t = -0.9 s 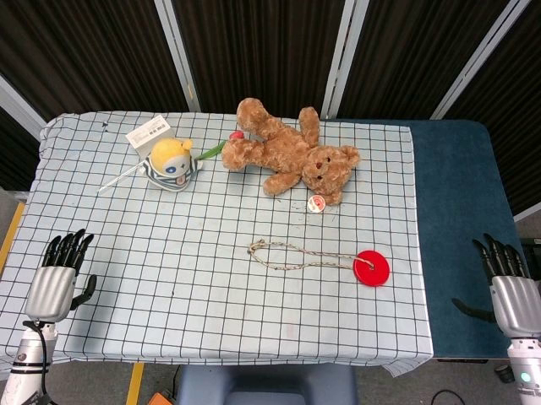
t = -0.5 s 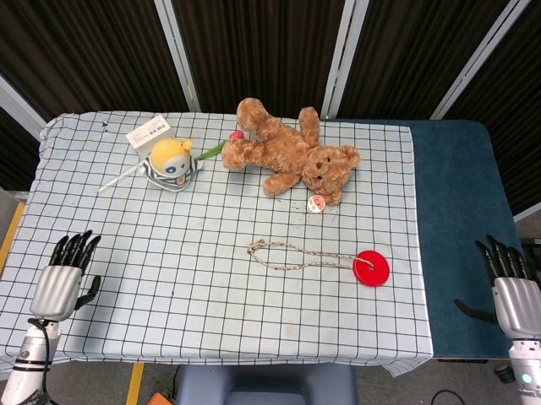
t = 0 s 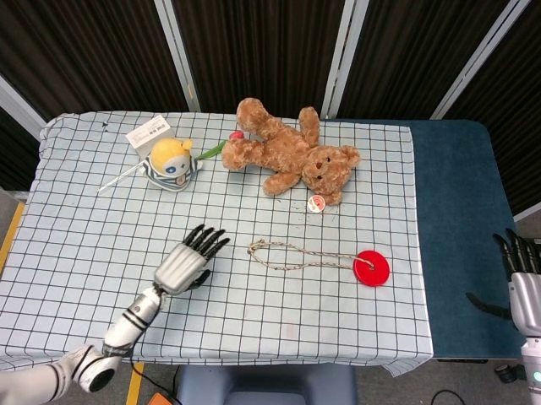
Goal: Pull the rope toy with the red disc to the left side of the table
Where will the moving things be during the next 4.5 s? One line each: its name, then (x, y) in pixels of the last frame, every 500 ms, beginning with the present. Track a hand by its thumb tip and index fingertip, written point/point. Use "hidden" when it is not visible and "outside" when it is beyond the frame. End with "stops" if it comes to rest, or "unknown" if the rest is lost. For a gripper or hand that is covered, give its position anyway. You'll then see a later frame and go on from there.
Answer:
rope toy with red disc: (336, 263) (336, 263) (336, 263) (336, 263) (336, 263) (312, 259) (206, 252) (108, 248) (86, 251) (96, 256)
left robot hand: (209, 272)/(228, 240) (250, 263)/(271, 232) (270, 256)/(286, 231) (271, 251)/(281, 235) (269, 248)/(276, 236) (230, 242)/(235, 229) (111, 235)/(111, 223) outside outside (75, 252)/(68, 203)
right robot hand: (467, 294)/(494, 235) (477, 296)/(507, 238) (484, 296)/(516, 239) (485, 296)/(518, 240) (485, 296)/(518, 240) (478, 295)/(509, 238) (471, 296)/(499, 238) (466, 297)/(492, 239) stops

